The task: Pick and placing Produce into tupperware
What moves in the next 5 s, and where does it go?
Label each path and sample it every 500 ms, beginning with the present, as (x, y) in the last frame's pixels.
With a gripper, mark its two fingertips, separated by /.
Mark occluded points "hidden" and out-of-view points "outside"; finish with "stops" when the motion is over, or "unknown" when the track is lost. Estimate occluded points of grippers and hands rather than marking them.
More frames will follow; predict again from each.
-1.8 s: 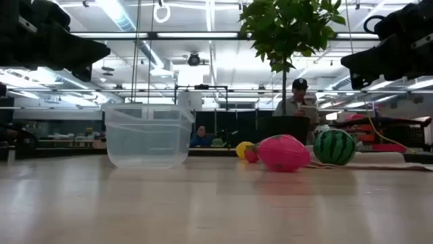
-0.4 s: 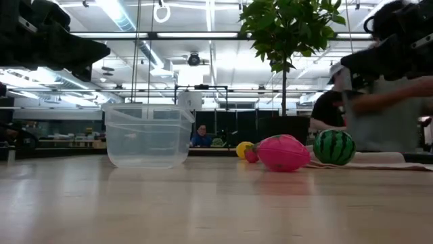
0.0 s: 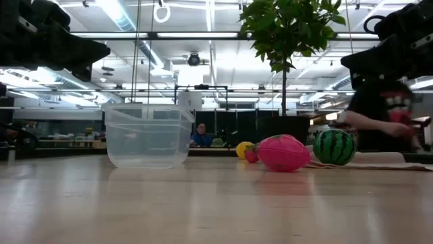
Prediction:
robot's left gripper: (109, 57)/(106, 54) (109, 57)/(106, 54) (109, 57)/(106, 54) (109, 57)/(106, 54) (109, 57)/(106, 54) (109, 57)/(106, 54) (110, 55)/(107, 53) (105, 13)/(102, 9) outside outside outside
robot's right gripper: (340, 64)/(339, 65) (340, 64)/(339, 65) (340, 64)/(339, 65) (340, 64)/(339, 65) (340, 64)/(339, 65) (340, 64)/(339, 65) (340, 64)/(339, 65) (339, 24)/(338, 25) outside outside outside

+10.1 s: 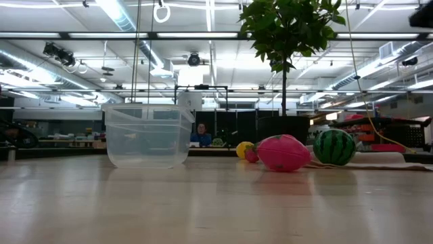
toy orange: hidden hidden hidden hidden (179, 5) (154, 22) (130, 56) (145, 76) (160, 99) (162, 104) (162, 105)
robot's right gripper: outside outside/(408, 4) outside/(311, 0) outside/(229, 20) (168, 7)/(177, 28) (139, 24)/(153, 42) (106, 51)/(123, 64) (127, 78)/(144, 89) (151, 101)/(164, 106) (151, 113)/(163, 117) (150, 113)/(163, 119)

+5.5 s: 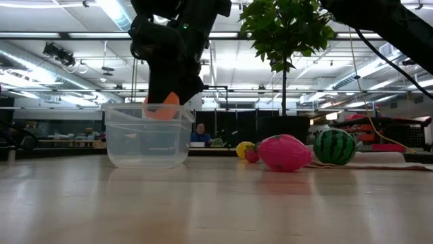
toy orange: (161, 106) (160, 148) stops
robot's right gripper: (152, 113)/(165, 119) (152, 113)/(166, 120) (168, 73)/(179, 85) (221, 51)/(227, 66) (160, 12)/(174, 32) outside outside outside outside outside (223, 3)/(222, 16)

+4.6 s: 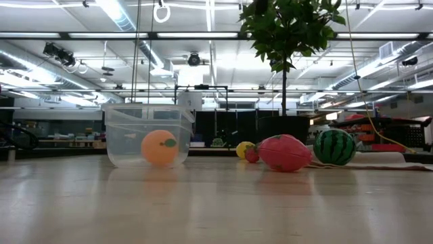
pink toy dragon fruit: (282, 153) (282, 153) (282, 153) (282, 153) (282, 153) (282, 153) (283, 153) (283, 148) (275, 120) (261, 78) (247, 36)
robot's right gripper: outside (242, 29)/(239, 41) (266, 97)/(258, 103) (274, 126)/(265, 127) (274, 149)/(268, 145) (290, 170)/(284, 162) (277, 169)/(275, 163) (277, 168)/(275, 163) (274, 105)/(272, 109) (263, 32)/(262, 47) (256, 32)/(256, 50)

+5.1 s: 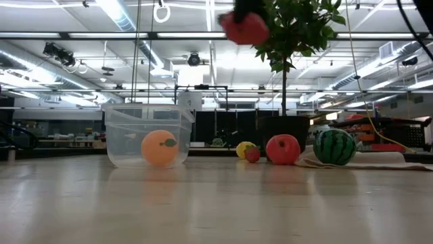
pink toy dragon fruit: (244, 28) (189, 49) (137, 79) (134, 89) (131, 90) (130, 89) (130, 116) (131, 144) stops
robot's right gripper: (237, 27)/(239, 45) (175, 46)/(184, 61) (123, 79)/(138, 88) (117, 87)/(134, 94) (117, 90)/(135, 98) (113, 87)/(133, 98) (114, 87)/(135, 99) (117, 83)/(136, 94) (121, 82)/(140, 94) (177, 48)/(190, 60) (238, 19)/(246, 30)

